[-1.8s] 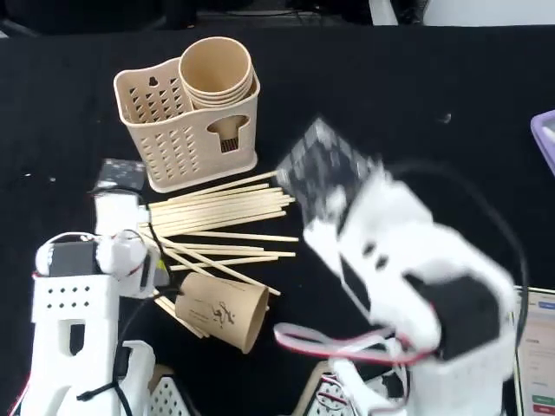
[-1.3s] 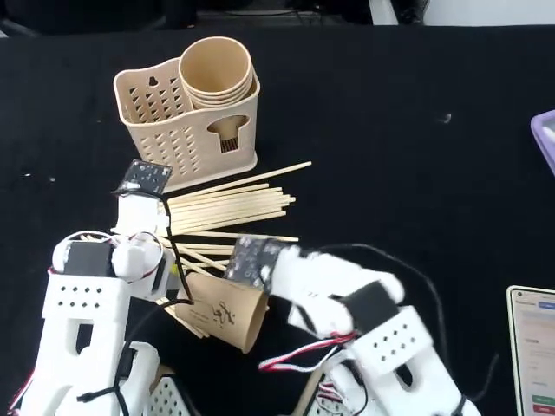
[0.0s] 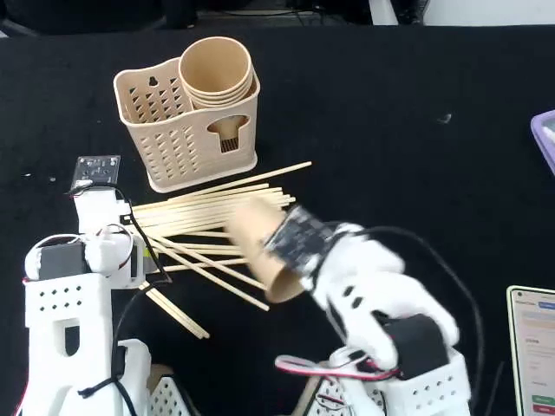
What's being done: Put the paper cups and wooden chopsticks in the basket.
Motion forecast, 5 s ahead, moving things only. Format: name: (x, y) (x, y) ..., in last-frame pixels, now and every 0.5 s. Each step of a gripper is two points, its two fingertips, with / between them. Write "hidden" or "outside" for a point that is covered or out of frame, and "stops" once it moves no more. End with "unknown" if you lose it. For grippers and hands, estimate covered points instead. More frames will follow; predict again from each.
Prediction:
brown paper cup: (265, 250) (332, 246) (346, 231) (344, 225) (332, 190) (268, 107) (212, 59) (209, 64) (210, 64) (212, 68) (216, 76)
right gripper: (293, 274)/(300, 263) (352, 240)/(363, 233) (361, 226)/(378, 222) (364, 209)/(376, 206) (352, 174)/(363, 169) (301, 92)/(313, 86) (241, 37)/(252, 33) (230, 45)/(242, 40) (224, 39)/(240, 32) (222, 28)/(243, 23) (229, 26)/(255, 24)

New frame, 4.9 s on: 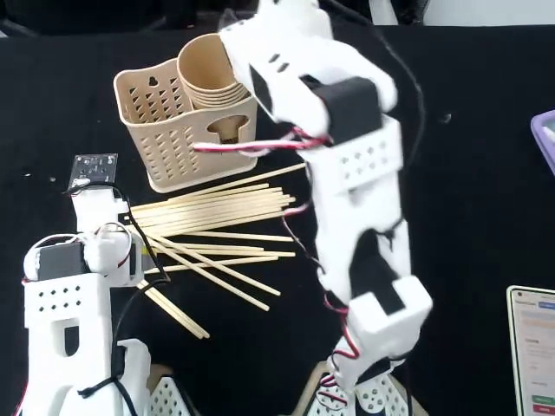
wooden chopstick: (147, 287) (147, 287) (147, 287) (141, 289) (129, 289) (89, 274) (65, 264) (61, 262) (56, 251) (48, 234) (36, 214)
wooden chopstick: (140, 288) (140, 288) (140, 288) (137, 290) (125, 284) (78, 262) (57, 243) (52, 230) (48, 234) (42, 229) (31, 212)
wooden chopstick: (199, 265) (199, 265) (199, 265) (200, 264) (207, 260) (212, 257) stops
left gripper: (133, 257)/(151, 252) (149, 267)/(137, 278) (165, 276)/(123, 303) (154, 284)/(131, 303) (138, 288)/(125, 301) (98, 267)/(82, 282) (75, 256)/(55, 271) (68, 245)/(45, 264) (57, 235)/(41, 249) (39, 222)/(30, 231) (17, 201)/(10, 210)
right gripper: (225, 14)/(251, 12) (248, 75)/(270, 71) (272, 137)/(288, 130) (275, 151)/(290, 147) (277, 157)/(290, 153) (274, 168)/(287, 164) (270, 196)/(283, 190) (269, 223)/(282, 216) (268, 232)/(281, 225) stops

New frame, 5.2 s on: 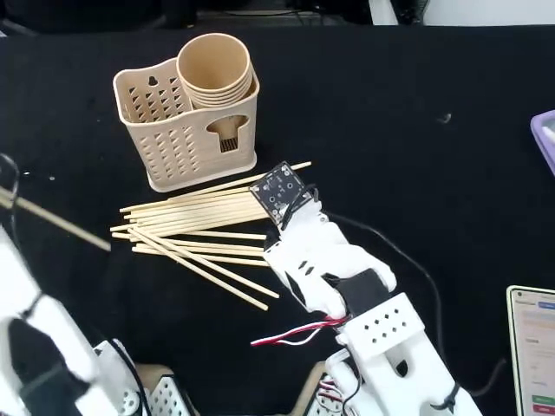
wooden chopstick: (31, 206) (32, 204) (32, 201) (33, 199) (33, 199) (33, 199) (27, 205) (8, 180) (39, 73) (114, 43) (131, 63)
wooden chopstick: (26, 205) (28, 208) (29, 210) (30, 212) (30, 212) (31, 210) (25, 209) (7, 184) (36, 78) (110, 44) (129, 66)
left gripper: (9, 192)/(2, 201) (25, 197)/(13, 210) (42, 202)/(25, 218) (55, 205)/(34, 225) (54, 201)/(32, 221) (51, 201)/(34, 218) (37, 205)/(31, 214) (9, 175)/(3, 184) (33, 64)/(32, 72) (100, 20)/(115, 15) (112, 34)/(129, 31)

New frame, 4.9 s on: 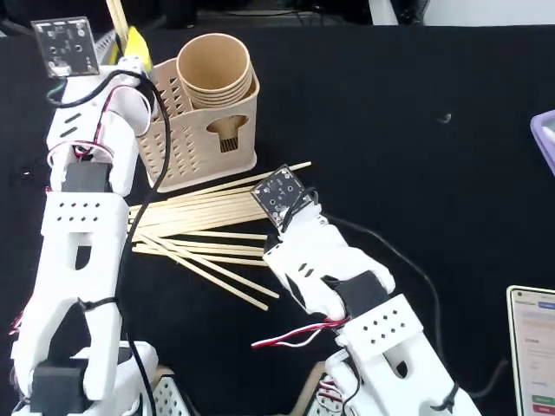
wooden chopstick: (129, 54) (140, 102) stops
wooden chopstick: (125, 55) (144, 107) stops
wooden chopstick: (199, 269) (199, 269) (199, 269) (198, 270) (194, 277) (192, 283) (194, 284) (196, 286) (195, 282) (194, 278) (199, 245)
wooden chopstick: (206, 263) (206, 263) (206, 263) (205, 264) (200, 274) (195, 280) (190, 275) (185, 270) (185, 272) (186, 270) (197, 238)
left gripper: (117, 31)/(132, 29) (92, 47)/(119, 42) (60, 162)/(84, 171) (65, 241)/(84, 243) (63, 244)/(82, 246) stops
right gripper: (268, 237)/(281, 230) (268, 237)/(281, 230) (250, 263)/(264, 252) (229, 297)/(243, 277) (223, 297)/(233, 283) (218, 297)/(225, 287) (215, 293)/(222, 283) (212, 289)/(219, 279) (202, 291)/(213, 275) (197, 284)/(206, 272) (213, 257)/(220, 247)

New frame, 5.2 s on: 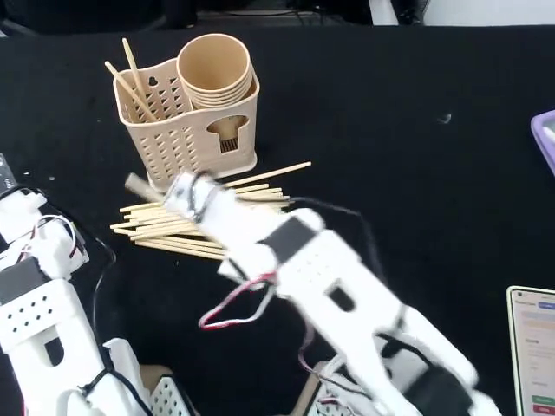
wooden chopstick: (202, 224) (201, 191) (173, 127) (146, 74) (146, 94) (146, 115) stops
wooden chopstick: (204, 218) (199, 181) (177, 118) (156, 67) (153, 90) (151, 113) (150, 118) stops
wooden chopstick: (213, 256) (213, 256) (213, 256) (213, 256) (213, 256) (213, 256) (213, 256) (215, 255) (218, 257) (221, 243) (235, 226)
wooden chopstick: (216, 251) (216, 251) (216, 251) (216, 251) (216, 251) (216, 251) (216, 251) (217, 252) (216, 254) (215, 240) (233, 225)
wooden chopstick: (190, 240) (190, 240) (190, 240) (190, 240) (190, 240) (190, 240) (190, 240) (191, 243) (197, 249) (210, 236) (237, 219)
right gripper: (224, 241)/(232, 231) (227, 216)/(235, 208) (184, 134)/(195, 128) (143, 63)/(158, 59) (157, 94)/(175, 84) (171, 126)/(192, 109) (210, 218)/(228, 199) (227, 260)/(239, 242) (232, 263)/(239, 251) (247, 253)/(253, 243) (267, 241)/(274, 231)

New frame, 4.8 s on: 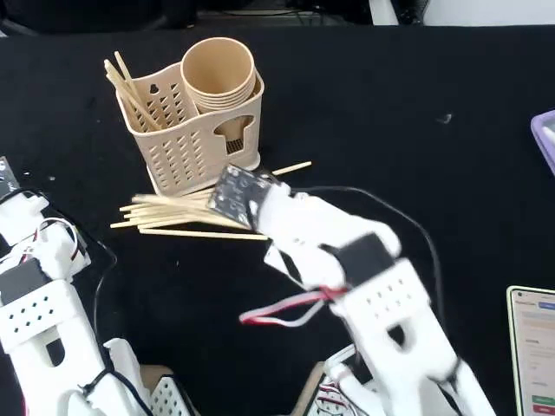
wooden chopstick: (221, 217) (256, 239) (260, 258) (260, 274) (258, 280) stops
wooden chopstick: (219, 218) (256, 235) (257, 247) (257, 255) (258, 255) (258, 255) (264, 249) (261, 251) (210, 177) (148, 83) (131, 76)
wooden chopstick: (217, 211) (267, 231) (280, 248) (285, 259) (282, 258) (278, 252) (272, 248) (268, 249) (218, 175) (156, 82) (137, 74)
right gripper: (264, 236)/(271, 225) (271, 248)/(280, 238) (286, 271)/(296, 258) (286, 287)/(300, 269) (264, 281)/(282, 259) (266, 268)/(283, 249) (271, 260)/(282, 249) (269, 261)/(277, 252) (216, 189)/(228, 178) (150, 98)/(166, 83) (131, 88)/(146, 76)

